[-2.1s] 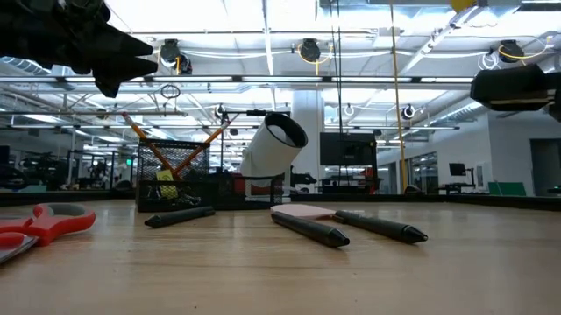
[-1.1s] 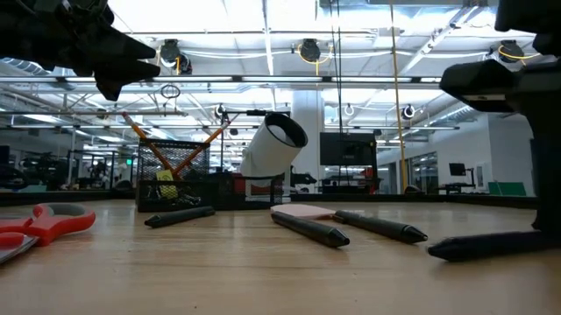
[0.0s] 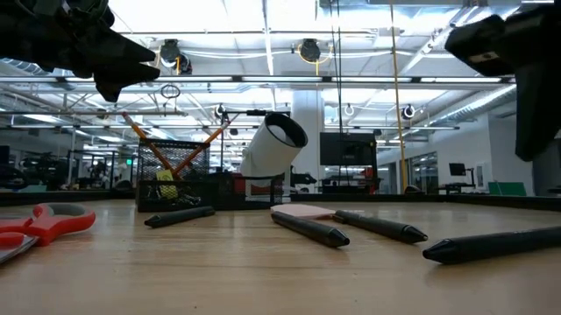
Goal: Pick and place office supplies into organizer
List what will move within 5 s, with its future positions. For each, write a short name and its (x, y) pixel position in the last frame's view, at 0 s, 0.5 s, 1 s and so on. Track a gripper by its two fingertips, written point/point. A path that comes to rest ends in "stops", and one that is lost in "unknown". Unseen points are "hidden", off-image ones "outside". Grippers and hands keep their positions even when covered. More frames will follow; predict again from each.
black pen: (515, 243) (515, 243) (512, 246) (512, 245) (479, 199) (446, 153) (391, 112) (265, 89) (204, 70) (178, 63) (159, 55)
black pen: (380, 227) (380, 227) (380, 227) (380, 227) (375, 225) (371, 224) stops
robot's left gripper: (160, 71)/(154, 56) (164, 87)/(159, 73) (168, 74)/(164, 58) (170, 63)/(165, 42) (170, 63)/(165, 42) (170, 63)/(166, 39) (158, 82)/(159, 51) (151, 65)/(155, 31) (139, 82)/(148, 47) (132, 80)/(141, 43) (130, 79)/(138, 42)
robot's right gripper: outside/(538, 161) outside/(545, 251) outside/(552, 275) outside outside (551, 223)/(534, 221) (465, 131)/(453, 128) (326, 119)/(323, 113) (260, 84)/(260, 77) (233, 79)/(233, 73) (208, 71)/(208, 66)

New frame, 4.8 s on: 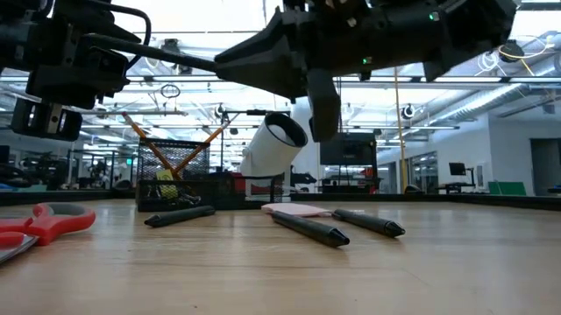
black pen: (162, 55) (155, 55) (149, 56) (151, 61) (156, 60) (161, 58) hidden hidden hidden hidden hidden
robot's left gripper: (130, 79)/(138, 42) (130, 79)/(137, 42) (125, 86)/(134, 48) (128, 69)/(129, 59) (129, 65)/(129, 58) (137, 36)/(135, 30) outside outside outside outside outside
robot's right gripper: (215, 69)/(215, 64) (203, 69)/(203, 64) (201, 70)/(201, 65) (200, 70)/(200, 65) (194, 33)/(195, 23) outside outside outside/(211, 13) outside outside outside

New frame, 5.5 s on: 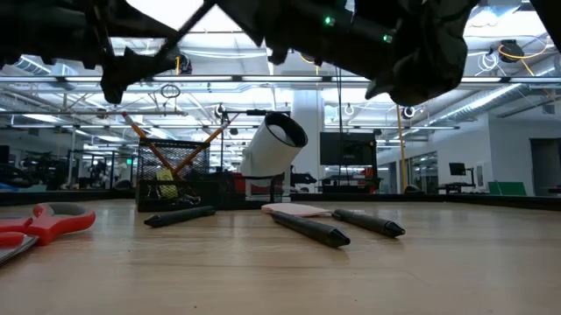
black pen: (188, 25) (192, 72) (195, 111) (196, 141) (197, 155) stops
robot's left gripper: (176, 64)/(175, 35) (159, 28)/outside (145, 18)/outside (145, 19)/outside (145, 24)/outside (139, 17)/outside (139, 20)/outside (139, 22)/outside (139, 22)/outside (139, 23)/outside (142, 30)/outside
robot's right gripper: outside (207, 38)/(210, 39) (192, 76)/(195, 76) (188, 92)/(193, 94) (175, 80)/(186, 84) (139, 38)/(148, 54) (216, 121)/(228, 125) (322, 108)/(336, 116) (356, 185)/(366, 189) (273, 34)/(287, 48) (310, 146)/(325, 153)

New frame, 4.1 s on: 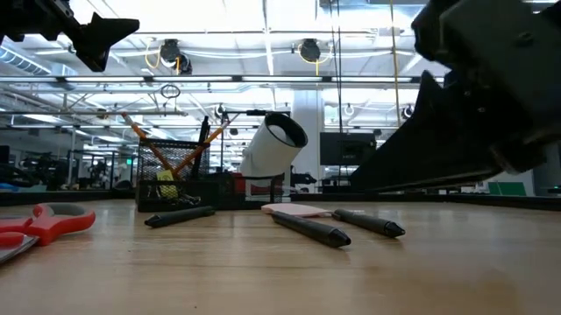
black pen: (368, 223) (368, 223) (368, 223) (368, 223) (368, 223) (366, 223) (355, 222) (354, 221) (360, 192) (299, 108) (216, 48)
robot's left gripper: (139, 23)/outside (139, 26)/outside (143, 31)/outside (143, 31)/outside (142, 31)/outside (142, 31)/outside (142, 31)/outside (142, 31)/outside (143, 24)/outside (143, 28)/outside (153, 33)/outside
robot's right gripper: (354, 185)/(364, 189) (276, 56)/(291, 66) (291, 130)/(307, 141) (231, 55)/(254, 76) (306, 118)/(309, 119) (360, 206)/(369, 205) (366, 246)/(384, 242) (405, 277)/(407, 275) (378, 191)/(380, 190) (325, 116)/(329, 116) (224, 45)/(227, 47)

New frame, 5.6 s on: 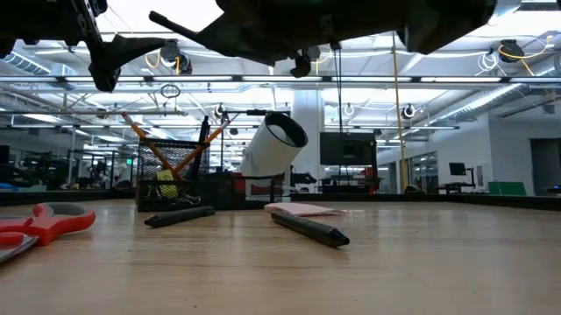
black pen: (193, 36) (184, 40) (183, 34) (183, 33) (181, 43) (172, 71) (165, 102) (168, 144) (181, 118) (175, 108) (169, 124)
black mesh desk organizer: (205, 180) (205, 180) (205, 180) (205, 180) (205, 180) (205, 180) (204, 180) (196, 178) (191, 180) stops
robot's left gripper: (165, 40)/outside (167, 35)/outside (164, 23)/(160, 5) (163, 18)/(161, 10) (160, 16)/(159, 9) (149, 45)/(149, 39) (152, 71)/(154, 68) (166, 114)/(169, 111) (177, 82)/(180, 79) (169, 77)/(172, 75) (168, 78)/(171, 76)
robot's right gripper: (202, 41)/(205, 43) (195, 46)/(198, 48) (194, 43)/(197, 45) (192, 52)/(199, 57) (201, 94)/(210, 97) (235, 101)/(244, 102) (234, 104)/(244, 105) (235, 105)/(244, 106) (251, 131)/(260, 133) (242, 108)/(251, 112) (242, 108)/(251, 112)

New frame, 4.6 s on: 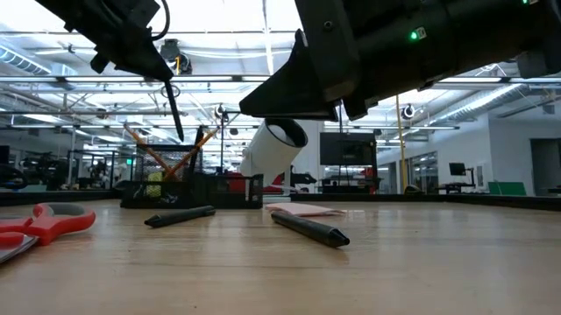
black pen: (174, 107) (168, 128) (162, 150) (159, 161) stops
robot's left gripper: (169, 77)/(172, 75) (169, 81)/(172, 79) (170, 105)/(179, 102) (175, 80)/(186, 67) (168, 46)/(173, 29) (166, 42)/(170, 25) (165, 44)/(170, 28) (166, 49)/(171, 34) stops
robot's right gripper: (242, 108)/(251, 112) (242, 108)/(251, 112) (242, 108)/(251, 112) (241, 108)/(250, 113) (240, 116)/(249, 122) (311, 95)/(321, 106) (339, 194)/(348, 193) (274, 83)/(286, 91) (242, 98)/(261, 117) (319, 164)/(339, 173) (277, 182)/(320, 191)

